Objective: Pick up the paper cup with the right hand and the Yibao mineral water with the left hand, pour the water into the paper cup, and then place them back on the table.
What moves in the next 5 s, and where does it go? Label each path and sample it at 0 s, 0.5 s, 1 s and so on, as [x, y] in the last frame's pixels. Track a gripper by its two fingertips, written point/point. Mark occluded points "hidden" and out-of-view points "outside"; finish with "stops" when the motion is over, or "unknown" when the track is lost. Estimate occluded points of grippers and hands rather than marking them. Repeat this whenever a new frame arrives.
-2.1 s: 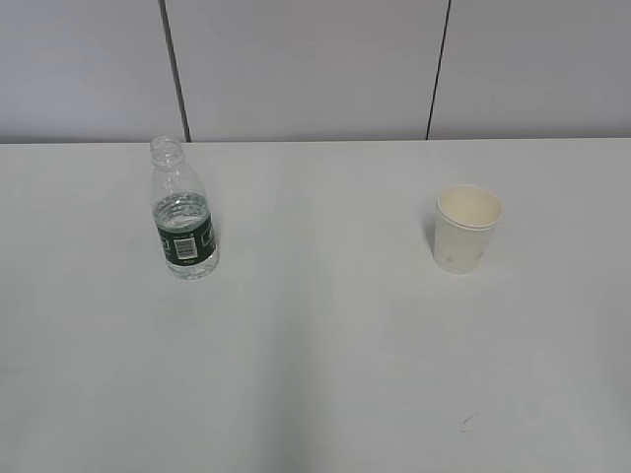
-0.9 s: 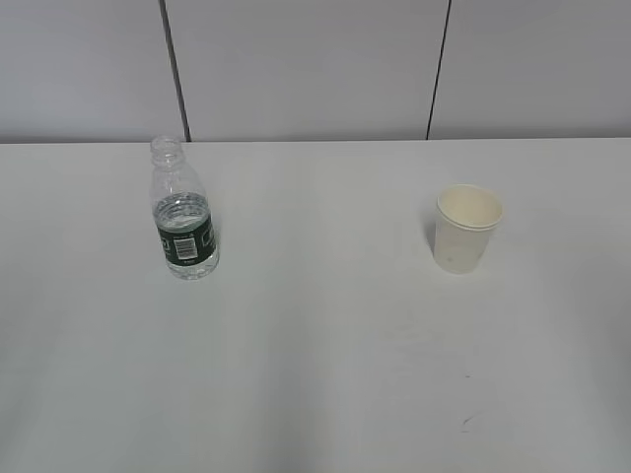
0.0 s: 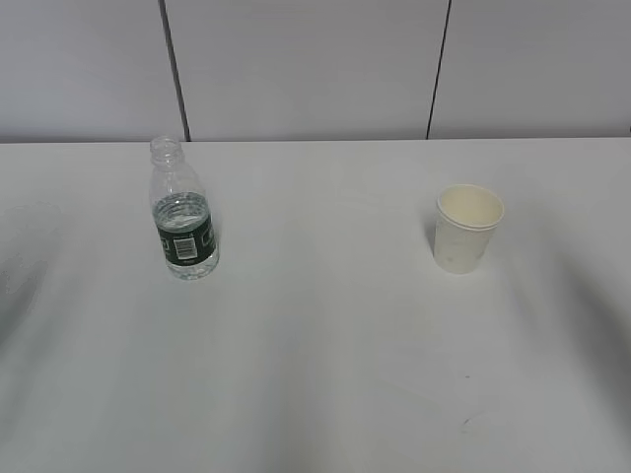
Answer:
robot's left gripper: outside outside [16, 191]/[39, 195] [36, 206]/[58, 211] [39, 206]/[61, 211] [39, 201]/[61, 207] [39, 196]/[61, 202] [39, 196]/[61, 202] [47, 200]/[68, 206] [65, 213]/[85, 222] [84, 243]/[120, 258]
robot's right gripper: outside [566, 190]/[628, 182] [513, 249]/[565, 243] [501, 258]/[551, 250] [497, 258]/[549, 249] [469, 260]/[518, 251] [452, 253]/[499, 245] [442, 238]/[486, 230] [439, 234]/[480, 227] stops

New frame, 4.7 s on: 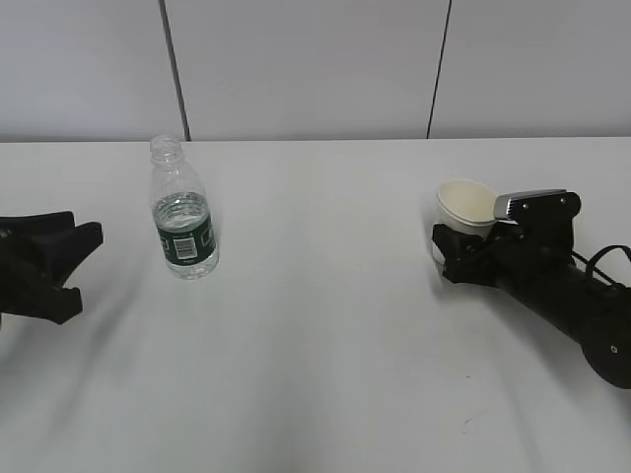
clear water bottle with green label: [183, 211] [183, 211] [183, 211] [183, 211] [183, 210] [184, 210] [178, 198] [169, 187] [176, 186] [183, 183] [178, 175]
white paper cup: [465, 225] [461, 226] [457, 227] [448, 231] [421, 240] [393, 250] [347, 265] [305, 277] [291, 269] [284, 259] [283, 250]
robot's left gripper: [74, 227]/[93, 235] [95, 254]/[137, 271] [130, 227]/[168, 245] [177, 207]/[213, 224] [188, 211]/[210, 222] [190, 212]/[211, 222] [193, 202]/[213, 218] [175, 190]/[193, 211] [178, 192]/[194, 218] [185, 178]/[197, 207] [177, 164]/[187, 194]
robot's right gripper: [440, 234]/[477, 227] [437, 235]/[473, 228] [430, 239]/[465, 230] [429, 240]/[463, 230] [413, 250]/[445, 236] [375, 263]/[400, 243] [336, 280]/[357, 256] [292, 297]/[309, 268] [278, 283]/[292, 257] [277, 277]/[289, 252] [276, 268]/[288, 243]

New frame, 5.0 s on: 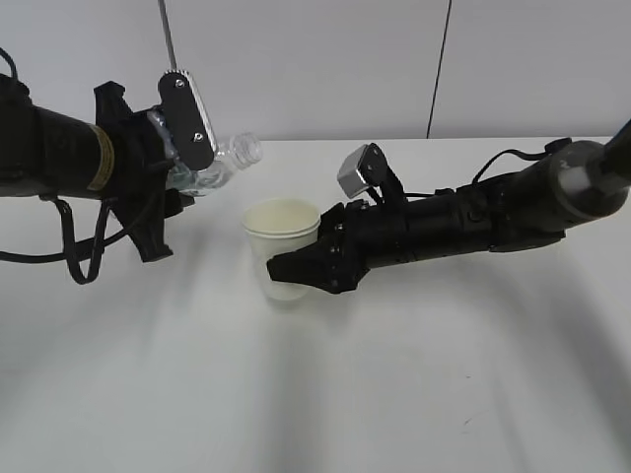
clear water bottle with green label: [177, 174] [168, 173] [169, 168] [171, 165] [166, 161] stops
robot's left gripper: [176, 164]/[185, 194] [164, 162]/[171, 192] [165, 155]/[169, 185] [169, 153]/[171, 183] [163, 149]/[163, 179] [163, 146]/[163, 177] [165, 145]/[163, 175] [165, 144]/[162, 175] [162, 142]/[159, 173] stops

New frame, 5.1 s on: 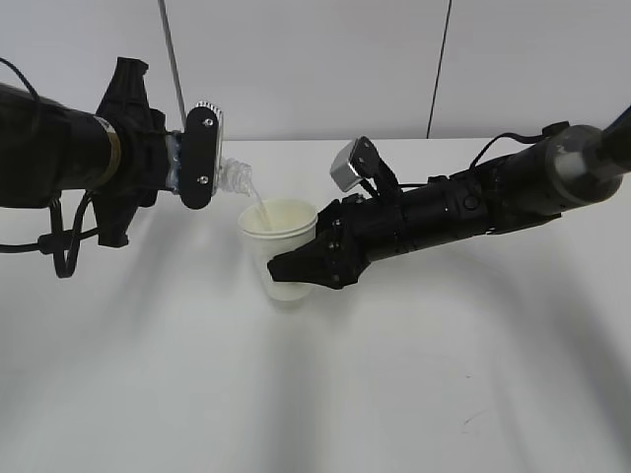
clear water bottle with green label: [166, 157] [166, 157] [166, 157] [171, 158] [175, 159] [170, 160] [165, 166] [138, 158] [125, 150] [121, 142] [141, 134]
white paper cup: [280, 249] [281, 250] [281, 250] [282, 250] [282, 249] [285, 243] [290, 232] [290, 225] [290, 221] stops
robot's left gripper: [162, 139]/[159, 170] [162, 139]/[159, 169] [162, 139]/[159, 169] [165, 139]/[163, 170] [169, 145]/[172, 175] [162, 148]/[179, 174] [161, 161]/[185, 179] [134, 161]/[160, 172] [121, 162]/[145, 173] [125, 145]/[148, 156] [142, 139]/[164, 148]
robot's right gripper: [277, 268]/[288, 243] [277, 268]/[288, 243] [277, 268]/[288, 243] [277, 268]/[288, 243] [277, 269]/[289, 244] [277, 258]/[291, 235] [280, 247]/[297, 227] [279, 240]/[297, 221] [279, 232]/[297, 215] stops

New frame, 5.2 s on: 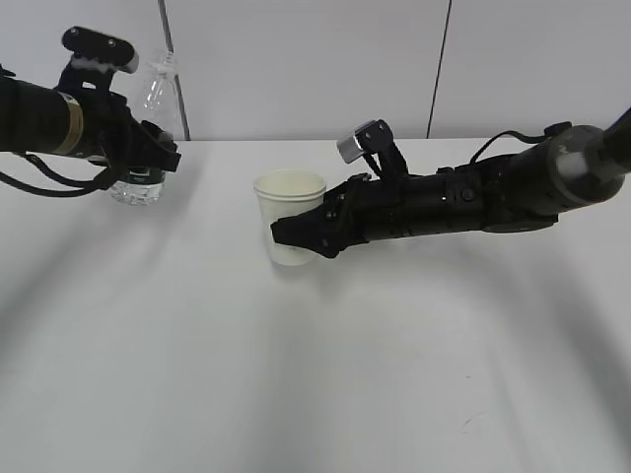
clear water bottle with green label: [147, 132] [149, 116] [145, 103] [162, 122] [176, 136] [168, 155] [169, 163] stops
white paper cup: [291, 217] [291, 217] [291, 217] [291, 217] [291, 216] [293, 207] [304, 195] [325, 183] [348, 174] [381, 176] [412, 180]
robot's left gripper: [149, 138]/[170, 147] [155, 125]/[175, 132] [157, 102]/[174, 108] [174, 118]/[190, 125] [185, 140]/[199, 149] [177, 162]/[192, 169] [179, 167]/[194, 175] stops
robot's right gripper: [279, 231]/[298, 214] [279, 231]/[298, 214] [279, 231]/[298, 214] [280, 231]/[299, 214] [280, 229]/[299, 213] [279, 221]/[299, 206] [283, 206]/[305, 193] [295, 200]/[319, 185] [335, 186]/[360, 173] [367, 182]/[396, 171] [401, 184]/[435, 178]

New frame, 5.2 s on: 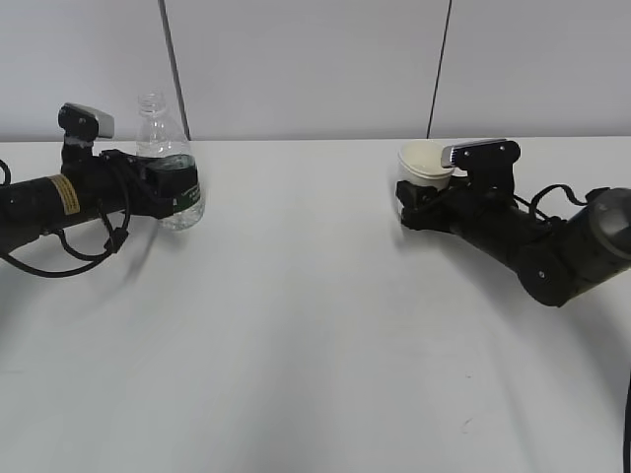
white paper cup: [425, 181] [428, 183] [430, 184] [430, 184] [430, 184] [431, 187] [433, 189] stops
robot's right gripper: [404, 189]/[438, 182] [409, 193]/[442, 187] [409, 193]/[442, 187] [406, 193]/[445, 186] [407, 196]/[444, 189] [407, 198]/[446, 192] [410, 202]/[448, 196] stops

